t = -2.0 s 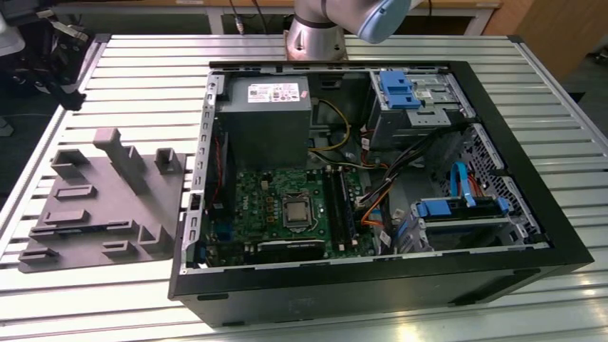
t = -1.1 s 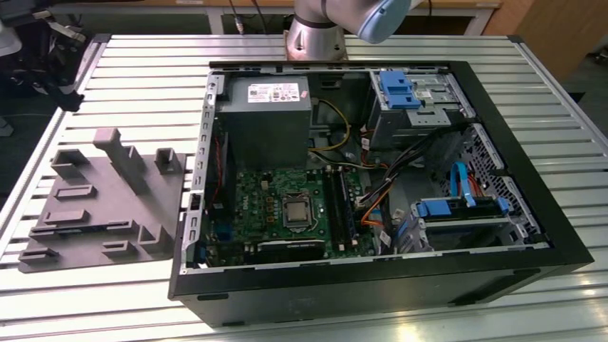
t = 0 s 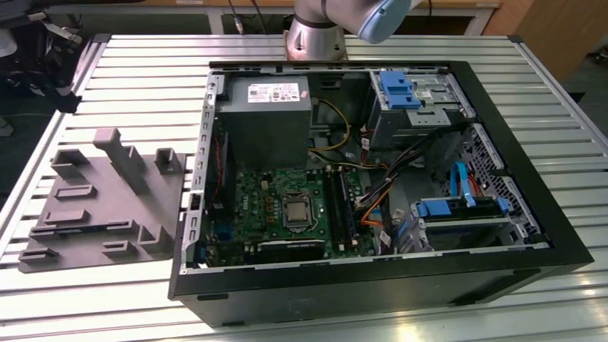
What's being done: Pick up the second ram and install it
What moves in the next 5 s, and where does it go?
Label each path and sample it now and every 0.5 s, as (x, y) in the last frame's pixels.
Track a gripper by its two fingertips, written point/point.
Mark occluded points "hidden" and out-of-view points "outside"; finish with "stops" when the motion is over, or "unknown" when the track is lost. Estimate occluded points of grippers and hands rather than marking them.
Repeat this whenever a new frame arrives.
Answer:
gripper: (72, 113)/(72, 113) (71, 114)/(70, 114) (68, 115)/(68, 115) (66, 116)/(66, 116) (64, 118)/(63, 118) (62, 119)/(62, 119) (61, 120)/(61, 120) stops

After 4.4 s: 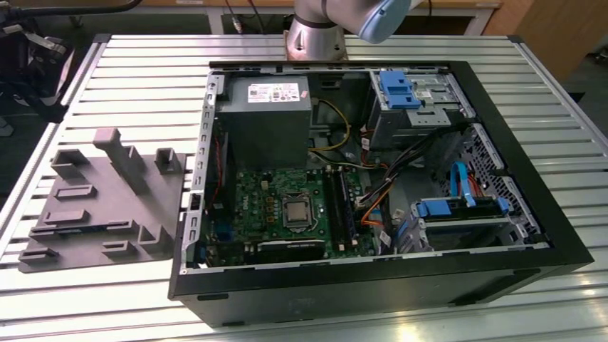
gripper: (59, 123)/(58, 123) (58, 123)/(58, 123) (57, 124)/(57, 124) (56, 125)/(56, 125) (55, 126)/(55, 126) (54, 127)/(53, 127) (53, 128)/(52, 128) (51, 129)/(51, 129) (50, 131)/(49, 131) stops

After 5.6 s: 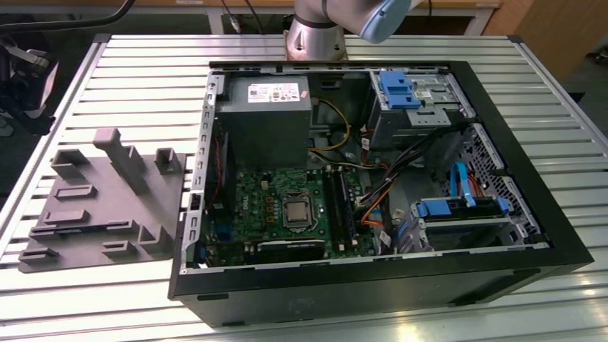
gripper: (45, 135)/(45, 135) (44, 136)/(44, 136) (43, 137)/(42, 137) (41, 138)/(41, 138) (40, 139)/(39, 139) (39, 140)/(38, 140) (37, 141)/(37, 141) (36, 142)/(35, 142) (35, 143)/(34, 143) stops

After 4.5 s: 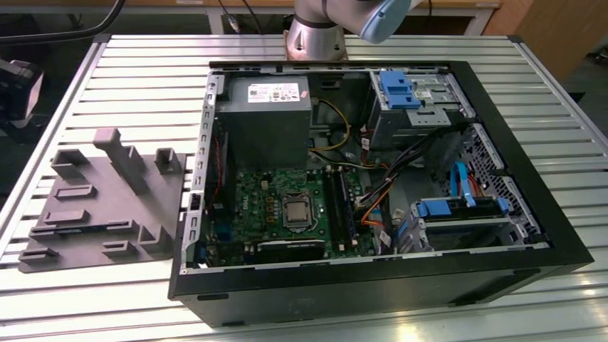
gripper: (33, 144)/(33, 144) (31, 145)/(31, 145) (29, 146)/(28, 146) (27, 147)/(27, 147) (26, 148)/(25, 148) (24, 149)/(23, 149) (22, 150)/(22, 150) (21, 151)/(20, 151) stops

